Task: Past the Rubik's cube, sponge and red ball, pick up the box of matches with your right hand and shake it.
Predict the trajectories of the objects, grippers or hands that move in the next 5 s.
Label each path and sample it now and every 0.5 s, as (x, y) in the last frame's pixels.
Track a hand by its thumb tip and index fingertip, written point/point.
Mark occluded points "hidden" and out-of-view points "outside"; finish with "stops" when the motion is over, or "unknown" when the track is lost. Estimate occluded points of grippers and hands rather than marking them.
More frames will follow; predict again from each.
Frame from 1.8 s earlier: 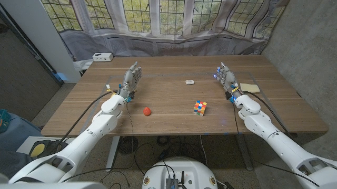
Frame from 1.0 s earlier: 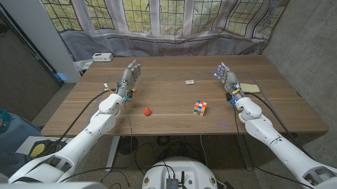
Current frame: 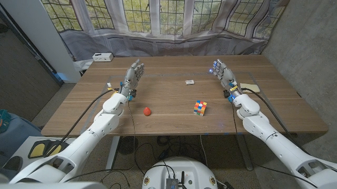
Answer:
right robot hand: (218, 59)/(215, 62) (219, 58)/(216, 61) (218, 58)/(216, 59) (213, 59)/(214, 56) (209, 58)/(212, 55) (205, 59)/(209, 53) (202, 59)/(207, 51) (199, 60)/(205, 50) (197, 61)/(202, 50) (195, 62)/(199, 50) (193, 63)/(196, 50)

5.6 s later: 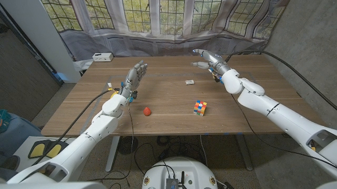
right robot hand: (191, 64)/(193, 51) (190, 65)/(191, 53) (189, 66)/(188, 55) (189, 68)/(186, 57) (189, 70)/(186, 59) (188, 72)/(186, 62) (188, 74)/(186, 65) (189, 76)/(186, 67) (188, 79)/(186, 69) (188, 82)/(186, 72) (188, 83)/(186, 73)

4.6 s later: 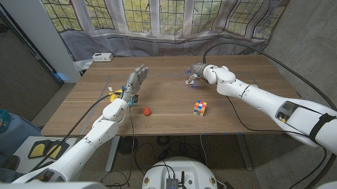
right robot hand: (188, 82)/(186, 72) (188, 83)/(186, 74) (189, 84)/(187, 75) (190, 84)/(188, 77) (190, 84)/(188, 78) (190, 84)/(188, 79) (190, 85)/(188, 79) (190, 85)/(189, 80) (191, 85)/(190, 80) (192, 84)/(191, 80) (193, 82)/(192, 78)

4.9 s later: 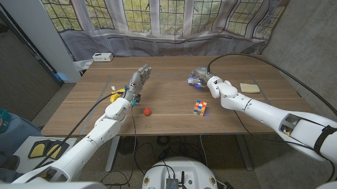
small white matchbox: (192, 81) (191, 77) (191, 73) (191, 68) (191, 65) (191, 62) (202, 59) (215, 55) (228, 51) (249, 49) (232, 36)
right robot hand: (193, 82)/(192, 78) (192, 79)/(191, 75) (192, 75)/(191, 70) (192, 71)/(191, 65) (192, 67)/(191, 62) (193, 65)/(192, 59) (203, 62)/(202, 56) (215, 57)/(216, 52) (227, 53)/(230, 48) (247, 52)/(249, 48) (232, 39)/(233, 34)

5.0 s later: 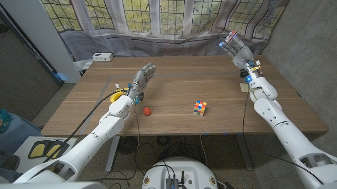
small white matchbox: (232, 36) (192, 44) (179, 70) (176, 77) (183, 63) (217, 40) (247, 49) (245, 46) (223, 38) (194, 49) (184, 60)
right robot hand: (232, 39)/(233, 34) (194, 45)/(194, 40) (180, 71)/(179, 67) (178, 78)/(176, 73) (184, 65)/(183, 60) (219, 41)/(220, 36) (248, 50)/(245, 49) (246, 47)/(243, 48) (224, 40)/(224, 36) (195, 51)/(195, 46) (186, 62)/(185, 56)

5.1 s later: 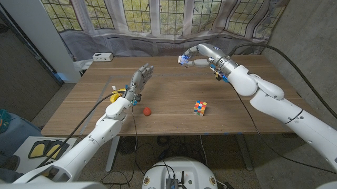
small white matchbox: (183, 61) (184, 63) (187, 63) (188, 63) (190, 64) (192, 66) (195, 68) (197, 71) (199, 74) (201, 78) (203, 81)
right robot hand: (185, 64)/(184, 58) (186, 65)/(185, 59) (189, 65)/(187, 59) (190, 65)/(189, 60) (192, 66)/(191, 61) (194, 67)/(193, 62) (196, 69)/(195, 65) (199, 72)/(198, 68) (201, 75)/(200, 71) (202, 78)/(201, 74) (204, 82)/(202, 78)

